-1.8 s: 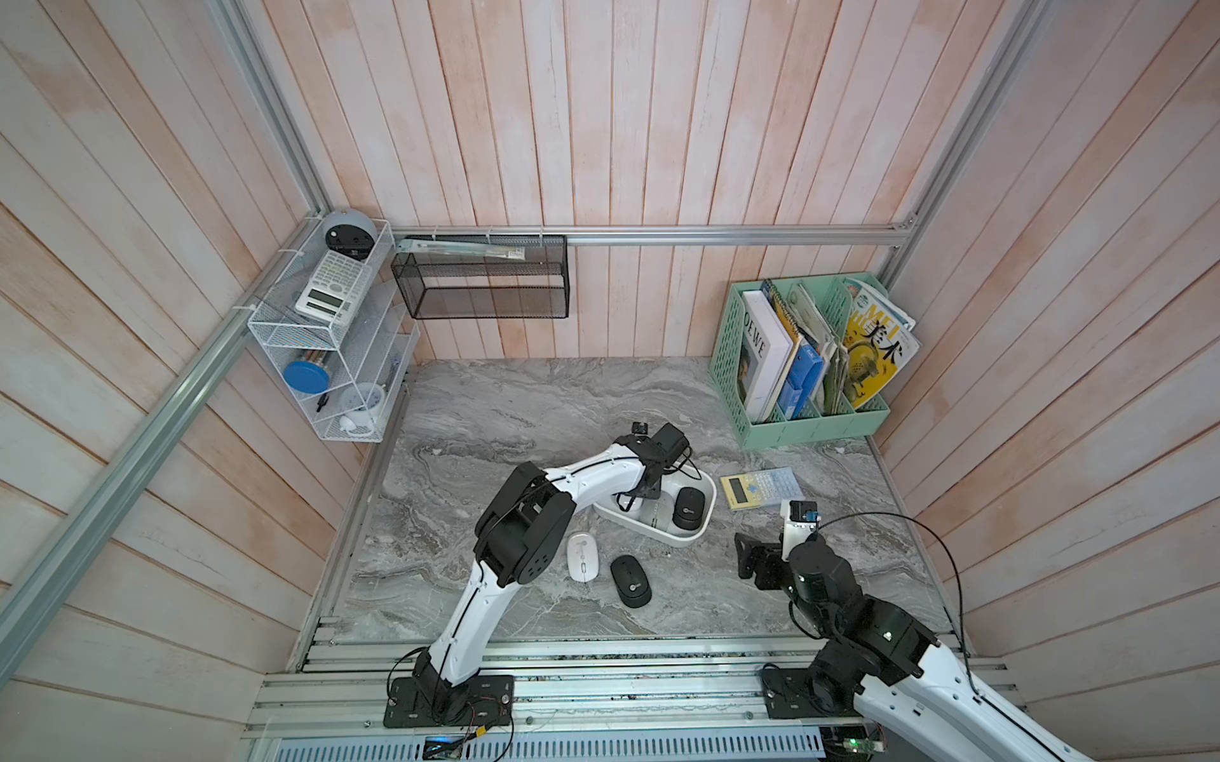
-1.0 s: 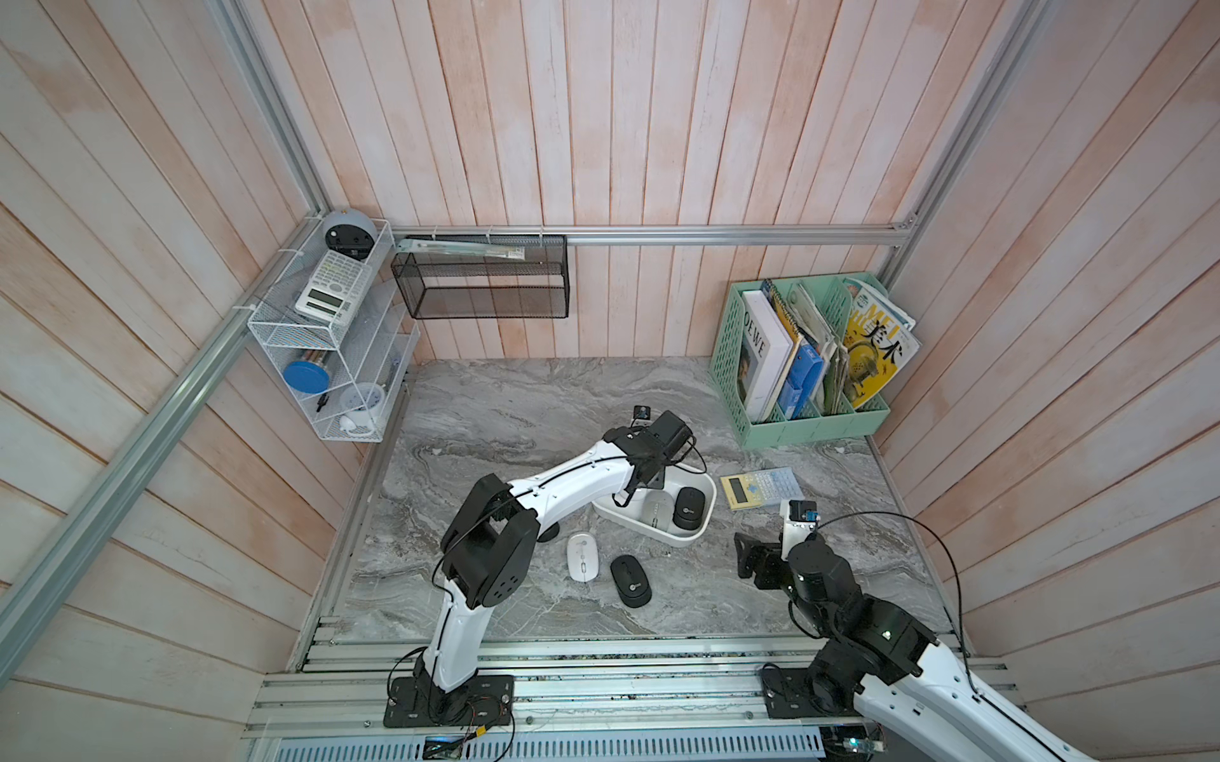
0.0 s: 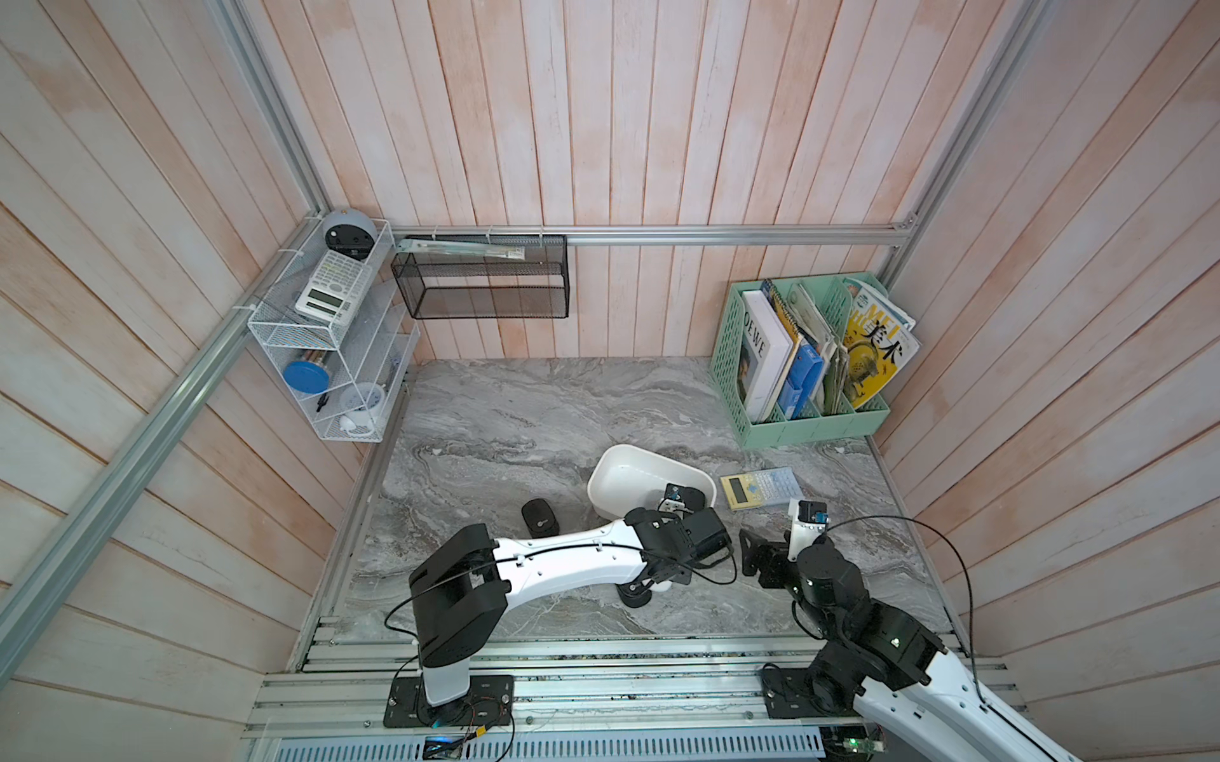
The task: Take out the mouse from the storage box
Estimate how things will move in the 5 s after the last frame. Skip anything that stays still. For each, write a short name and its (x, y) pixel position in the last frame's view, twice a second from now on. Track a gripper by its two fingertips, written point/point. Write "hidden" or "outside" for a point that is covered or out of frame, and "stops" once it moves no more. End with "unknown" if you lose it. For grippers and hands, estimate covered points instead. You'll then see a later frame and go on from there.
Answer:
white mouse: (663, 570) (675, 584) stops
robot's left gripper: (647, 550)/(679, 559) (667, 572)/(699, 578) (665, 580)/(697, 586) (663, 570)/(705, 577) (614, 528)/(662, 529) (505, 520)/(560, 516) (484, 527)/(539, 524) stops
robot's right gripper: (741, 532)/(785, 534) (748, 531)/(792, 534) (749, 531)/(794, 535) (749, 531)/(794, 535) (745, 534)/(790, 537) (704, 520)/(749, 521) (647, 501)/(691, 499) (634, 503)/(677, 501) (623, 502)/(660, 499) (626, 508)/(663, 505) (623, 511)/(653, 507)

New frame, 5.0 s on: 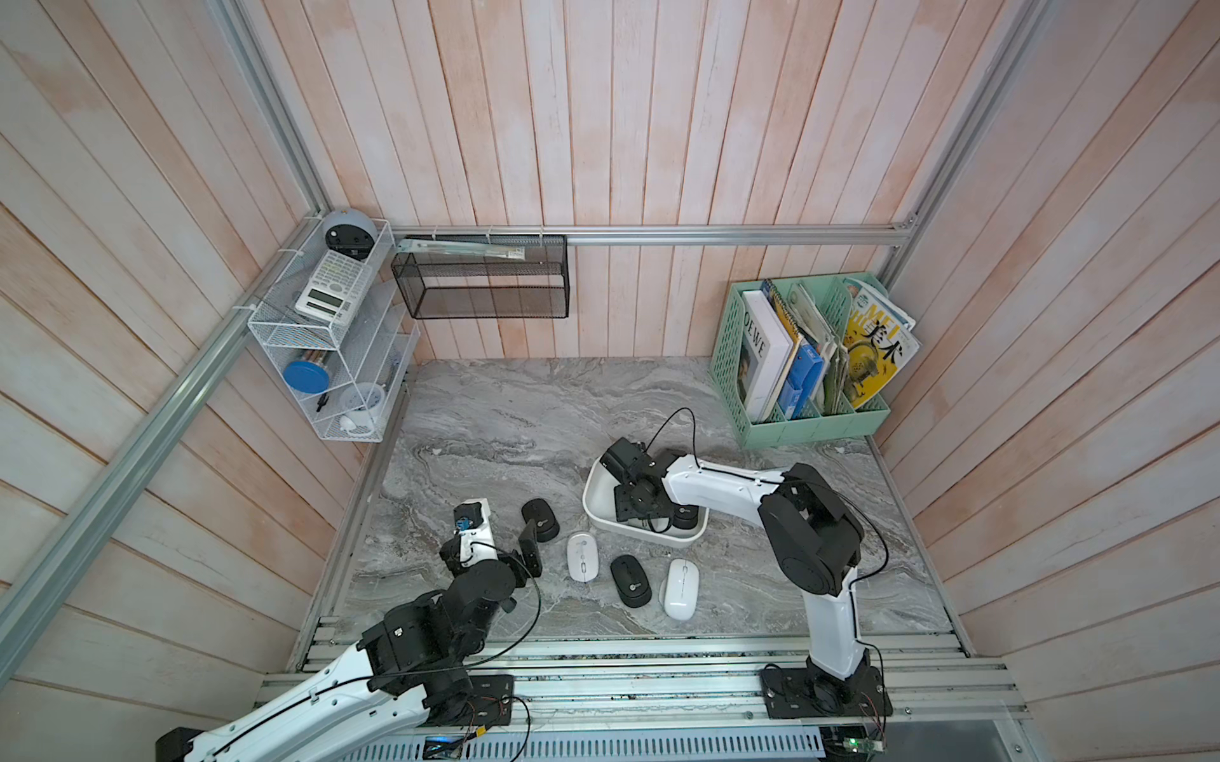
gray mouse: (644, 512) (642, 503) hidden hidden (736, 570) stops
robot's left gripper: (479, 527)/(533, 524) (479, 528)/(534, 525) (480, 528)/(534, 525) (479, 528)/(534, 525) (479, 528)/(534, 525) (480, 528)/(535, 525) (482, 528)/(537, 525) (519, 515)/(573, 518) (618, 497)/(667, 511) (655, 507)/(697, 522) (660, 511)/(695, 523)
robot's right gripper: (623, 511)/(653, 507) (625, 492)/(657, 489) (670, 506)/(705, 504) (735, 551)/(770, 556) (728, 561)/(763, 566) (724, 559)/(758, 564) (709, 554)/(749, 560) (734, 529)/(780, 538) (750, 534)/(796, 542) stops

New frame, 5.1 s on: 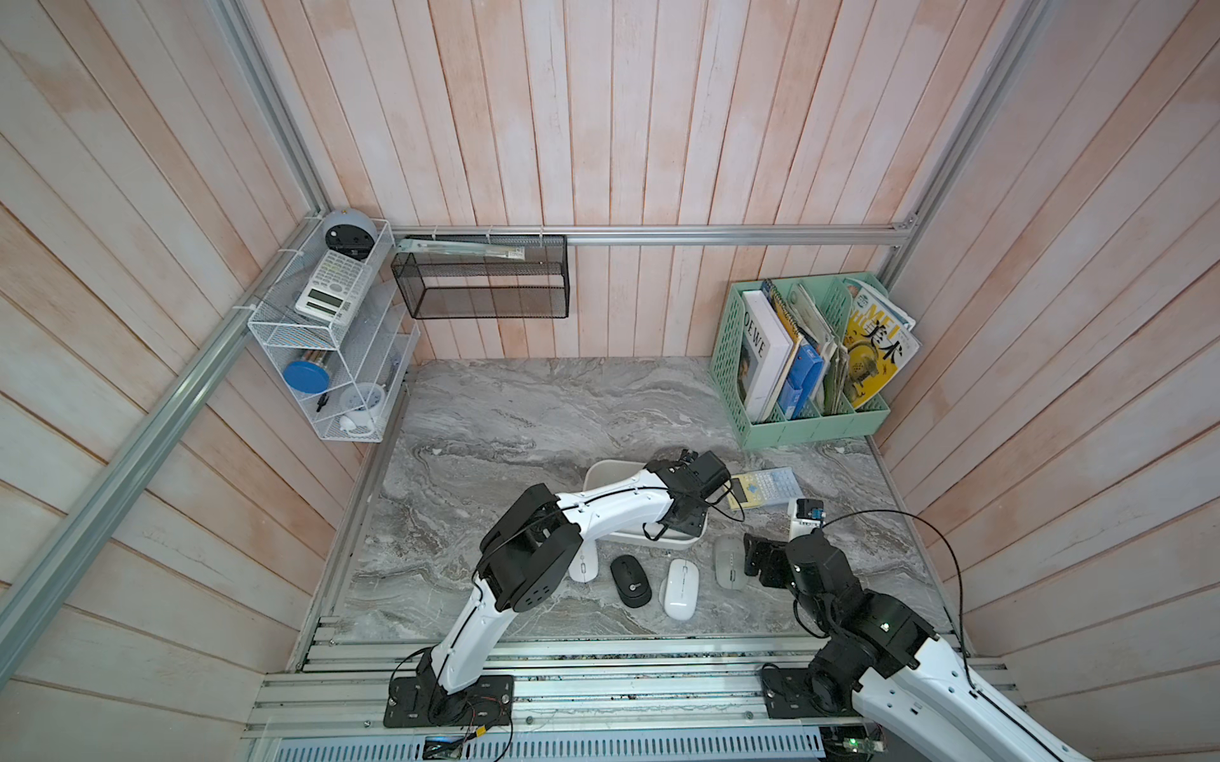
black mouse: hidden hidden hidden (673, 503) (671, 501) (666, 497) (654, 500) (644, 505) hidden hidden hidden
robot's left gripper: (658, 510)/(692, 521) (648, 503)/(686, 514) (644, 507)/(687, 517) (646, 504)/(675, 509) (645, 497)/(674, 502) (640, 495)/(669, 500) (633, 497)/(662, 502) (591, 501)/(623, 503) (510, 555)/(543, 548) (512, 585)/(543, 576) (514, 586)/(551, 574)

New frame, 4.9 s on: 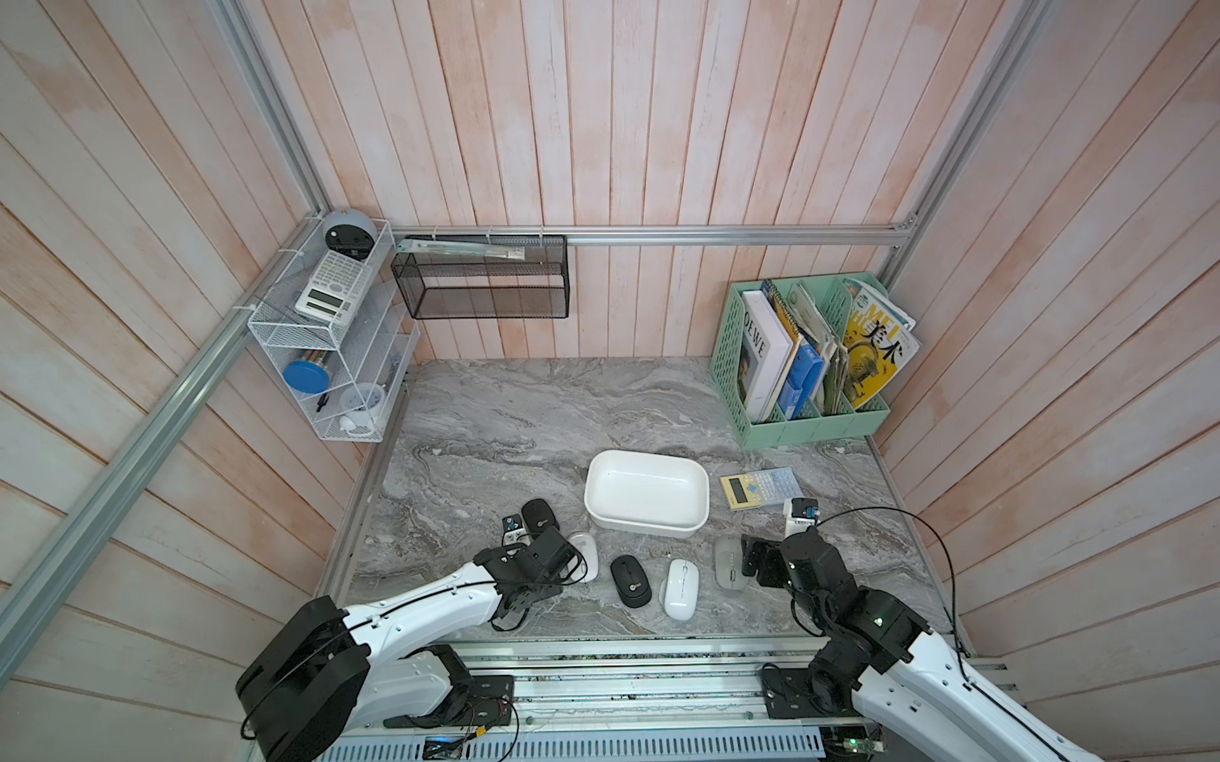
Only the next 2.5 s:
robot's left gripper: (516, 585)/(550, 574) (506, 578)/(555, 564) (472, 496)/(528, 483) (414, 496)/(465, 476) (413, 483)/(460, 465) (422, 472)/(468, 456)
robot's right gripper: (743, 537)/(788, 542) (742, 538)/(788, 543) (753, 509)/(805, 515) (765, 474)/(821, 479) stops

